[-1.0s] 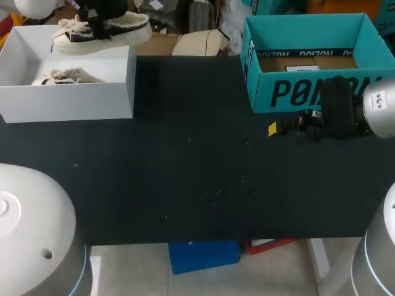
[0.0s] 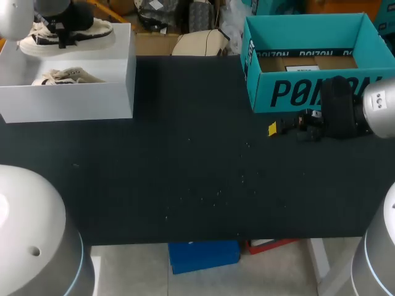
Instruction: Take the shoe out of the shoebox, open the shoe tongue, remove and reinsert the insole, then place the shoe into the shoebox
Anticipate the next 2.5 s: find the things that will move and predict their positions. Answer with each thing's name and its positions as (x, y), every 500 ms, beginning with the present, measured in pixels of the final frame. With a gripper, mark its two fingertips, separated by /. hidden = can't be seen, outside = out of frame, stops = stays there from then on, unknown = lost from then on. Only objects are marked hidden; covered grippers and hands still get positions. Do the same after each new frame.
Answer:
black and cream sneaker: (67, 38) (67, 42) (74, 50) (77, 59) (79, 61) (80, 64)
robot's left gripper: (74, 43)/(74, 44) (72, 46)/(72, 47) (80, 55)/(80, 56) (84, 67)/(84, 68) (81, 50)/(80, 59) (77, 38)/(80, 49)

